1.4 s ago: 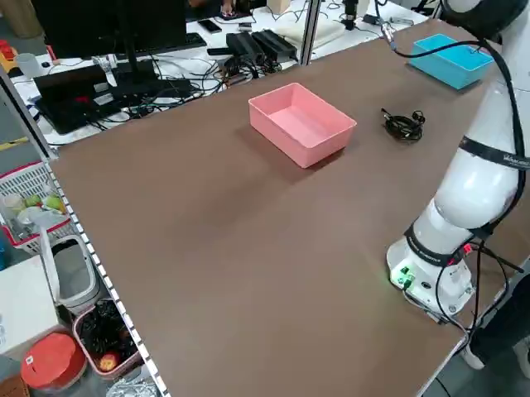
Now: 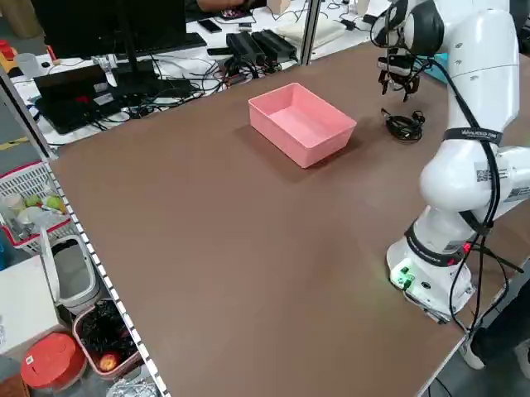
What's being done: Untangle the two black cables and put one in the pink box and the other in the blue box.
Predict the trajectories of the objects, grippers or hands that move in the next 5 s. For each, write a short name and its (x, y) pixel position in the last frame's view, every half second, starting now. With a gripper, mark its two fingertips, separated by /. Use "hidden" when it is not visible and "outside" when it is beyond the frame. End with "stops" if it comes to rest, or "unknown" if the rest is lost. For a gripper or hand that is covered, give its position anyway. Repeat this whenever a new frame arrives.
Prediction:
coiled black cable: (404, 126) (404, 126) (404, 126) (405, 116) (407, 101) (409, 86) (416, 75) (426, 69) (425, 65) (425, 62) (423, 61)
black robot gripper: (383, 93)/(405, 101) (384, 103)/(405, 110) (385, 113)/(404, 120) (388, 107)/(404, 112) (392, 90)/(403, 94) (395, 73)/(403, 76) (404, 63)/(410, 65) (417, 57)/(422, 60) (416, 55)/(422, 57) (416, 53)/(422, 55) (413, 51)/(419, 54)

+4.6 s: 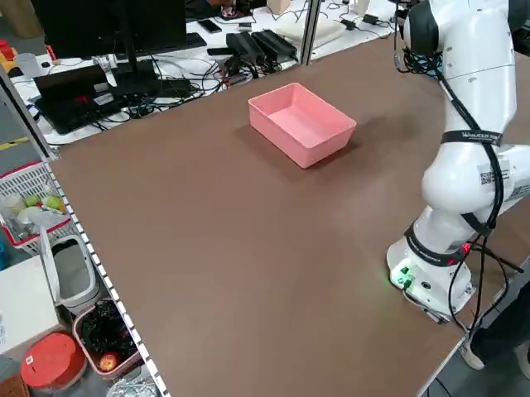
coiled black cable: (425, 61) (422, 61) (409, 64) (380, 72) (351, 90) (322, 107) (292, 125) stops
black robot gripper: (416, 52)/(422, 55) (412, 51)/(418, 54) (397, 52)/(403, 55) (364, 57)/(370, 60) (341, 71)/(348, 75) (317, 85)/(325, 90) (293, 99)/(303, 106) (299, 69)/(314, 77) (303, 46)/(318, 54) (308, 24)/(321, 31) (308, 19)/(320, 25)

